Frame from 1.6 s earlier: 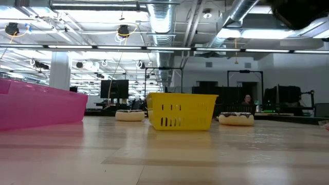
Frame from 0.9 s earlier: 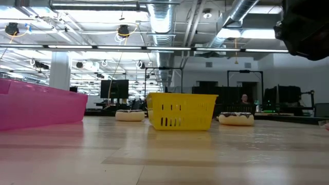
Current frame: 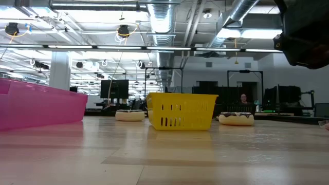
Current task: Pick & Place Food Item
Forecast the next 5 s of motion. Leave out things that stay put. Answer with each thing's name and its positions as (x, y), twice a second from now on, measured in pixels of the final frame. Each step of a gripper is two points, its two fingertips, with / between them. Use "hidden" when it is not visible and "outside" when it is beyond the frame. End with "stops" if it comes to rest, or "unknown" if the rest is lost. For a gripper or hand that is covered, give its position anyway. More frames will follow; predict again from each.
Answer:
robot's right gripper: outside (293, 105)/(293, 105) outside outside outside outside outside outside outside (195, 88)/(201, 91) (166, 73)/(170, 75)

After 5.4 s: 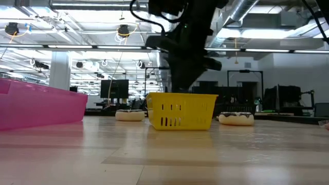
dark cylindrical toy food: (180, 95) (180, 107) (181, 122) (178, 122) stops
robot's right gripper: (175, 93)/(179, 94) (172, 93)/(179, 94) (171, 90)/(178, 92) (196, 93)/(193, 94) (173, 88)/(169, 86) (175, 104)/(171, 102) (173, 110)/(168, 107) (171, 111)/(167, 109) (170, 110)/(168, 109) (166, 99)/(166, 99) (167, 99)/(167, 99)

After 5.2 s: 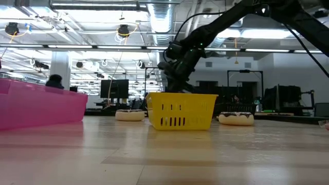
robot's left gripper: outside outside (138, 44)/(140, 42) (160, 85)/(160, 85) (172, 98)/(172, 98) (170, 108)/(170, 108) (169, 107)/(169, 107) (168, 108)/(168, 108) (175, 106)/(175, 106) (166, 108)/(166, 108) (169, 63)/(169, 63)
robot's right gripper: (166, 98)/(166, 98) (169, 95)/(169, 95) (181, 50)/(181, 50) (194, 36)/(194, 36) (195, 30)/(195, 30) (200, 10)/(200, 10) (200, 2)/(200, 2) outside outside outside (221, 41)/(221, 41)

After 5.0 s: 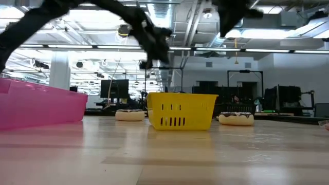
black plastic basket: (234, 112) (234, 112) (234, 112) (234, 112) (234, 112) (235, 112) (198, 89) (175, 90) hidden hidden hidden
robot's left gripper: (169, 63)/(169, 63) (145, 6)/(145, 6) outside outside outside outside outside outside outside outside outside
robot's right gripper: (221, 41)/(221, 41) (227, 91)/(227, 91) (214, 89)/(217, 90) (209, 102)/(218, 103) (210, 109)/(218, 109) (215, 108)/(215, 108) (193, 83)/(193, 83) (171, 85)/(171, 85) (152, 94)/(152, 94) (158, 98)/(158, 98) (157, 102)/(157, 102)

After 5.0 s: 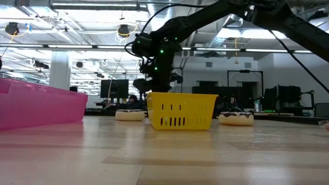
black plastic basket: hidden hidden hidden (216, 94) (219, 106) (224, 111) stops
robot's right gripper: (157, 102)/(157, 102) (158, 98)/(158, 98) (189, 76)/(189, 76) (207, 87)/(207, 87) (208, 101)/(208, 101) (212, 104)/(212, 104) (204, 105)/(206, 105) (196, 96)/(202, 96) (193, 61)/(194, 64) (210, 82)/(208, 81) (222, 97)/(214, 95)

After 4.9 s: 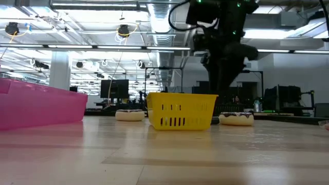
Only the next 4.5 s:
dark cylindrical toy food: (214, 121) (214, 121) (214, 121) (214, 121) (208, 111) (199, 96) (189, 80) (180, 67) (183, 79) (183, 113)
robot's right gripper: (220, 95)/(213, 93) (217, 106)/(209, 104) (215, 113)/(207, 112) (211, 122)/(204, 120) (211, 125)/(208, 124) (211, 122)/(209, 121) (185, 87)/(185, 87) (166, 53)/(166, 55) (178, 83)/(178, 84) (171, 81)/(173, 85)

